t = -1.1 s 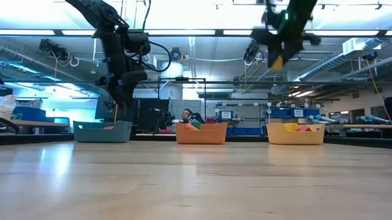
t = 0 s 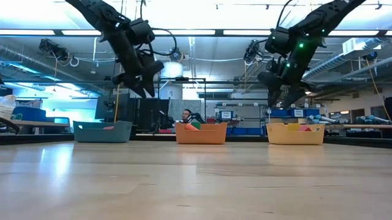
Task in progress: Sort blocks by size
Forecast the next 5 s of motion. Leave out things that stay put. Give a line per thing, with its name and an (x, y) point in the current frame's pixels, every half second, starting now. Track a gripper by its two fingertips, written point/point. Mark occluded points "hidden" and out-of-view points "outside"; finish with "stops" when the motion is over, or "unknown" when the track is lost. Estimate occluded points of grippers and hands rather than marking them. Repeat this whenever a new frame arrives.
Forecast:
robot's left gripper: (145, 98)/(153, 97) (153, 96)/(162, 94) (148, 90)/(152, 86) (118, 75)/(113, 65) (100, 60)/(89, 47) (96, 47)/(81, 33) (105, 59)/(97, 51) stops
robot's right gripper: (269, 107)/(283, 109) (271, 110)/(283, 111) (260, 90)/(272, 95) (249, 71)/(261, 82) (247, 67)/(260, 79) (246, 62)/(258, 77) (248, 61)/(257, 75) (278, 63)/(275, 74) (329, 49)/(309, 69) (313, 48)/(302, 65) (314, 60)/(301, 70)

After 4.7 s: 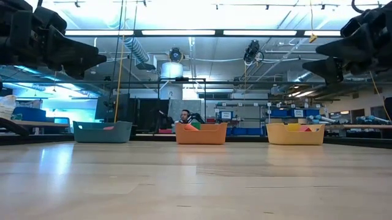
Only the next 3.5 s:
robot's right gripper: (315, 52)/(302, 67) (314, 65)/(300, 74) stops

